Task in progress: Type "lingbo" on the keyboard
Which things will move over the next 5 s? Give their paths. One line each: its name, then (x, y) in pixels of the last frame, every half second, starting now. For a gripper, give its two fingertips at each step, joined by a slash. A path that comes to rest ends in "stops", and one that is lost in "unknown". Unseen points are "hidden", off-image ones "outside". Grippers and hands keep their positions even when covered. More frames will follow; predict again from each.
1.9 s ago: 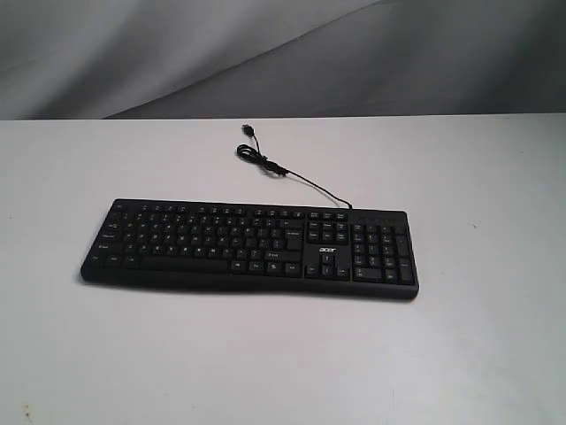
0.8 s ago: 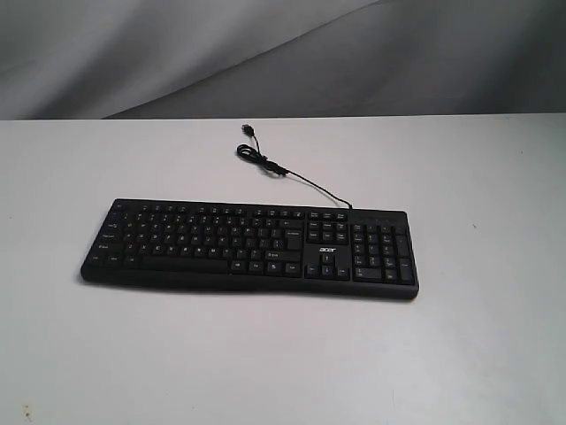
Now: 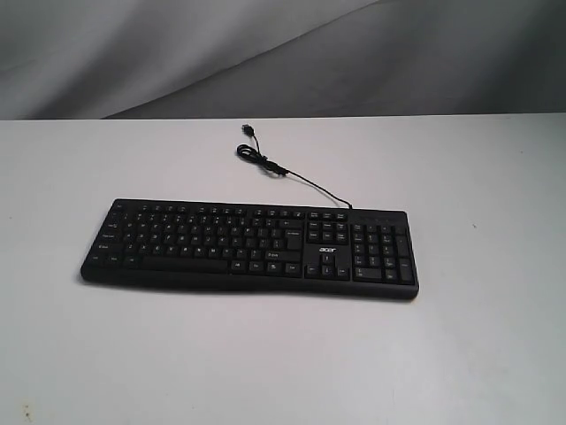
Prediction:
robot's right gripper: outside outside outside (395, 112)/(395, 112) (216, 232)/(216, 232) (221, 237)/(221, 237) (230, 234)/(230, 234) (231, 239)/(231, 239) (232, 241)/(232, 241) (223, 216)/(223, 216) (216, 224)/(216, 224)

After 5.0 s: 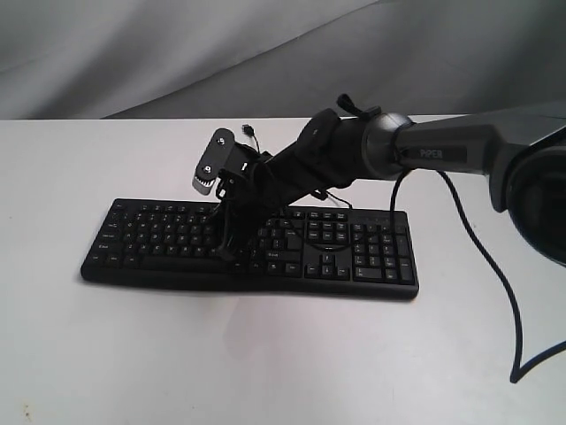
robot's right gripper: (216, 224)/(216, 224) (218, 227)/(218, 227) (213, 224)/(213, 224) (195, 246)/(195, 246) (197, 250)/(197, 250) (177, 233)/(177, 233) (177, 234)/(177, 234) (172, 233)/(172, 233) (181, 248)/(181, 248) (180, 248)/(180, 248) (208, 210)/(208, 210)

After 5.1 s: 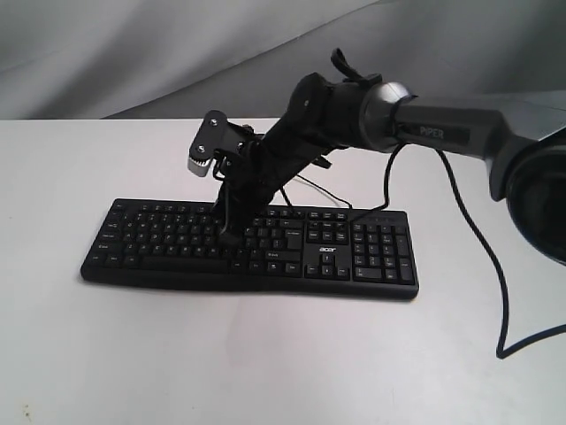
robot's right gripper: (219, 215)/(219, 215) (233, 227)/(233, 227) (230, 224)/(230, 224) (231, 225)/(231, 225) (230, 226)/(230, 226) (245, 93)/(245, 93) outside outside outside outside outside

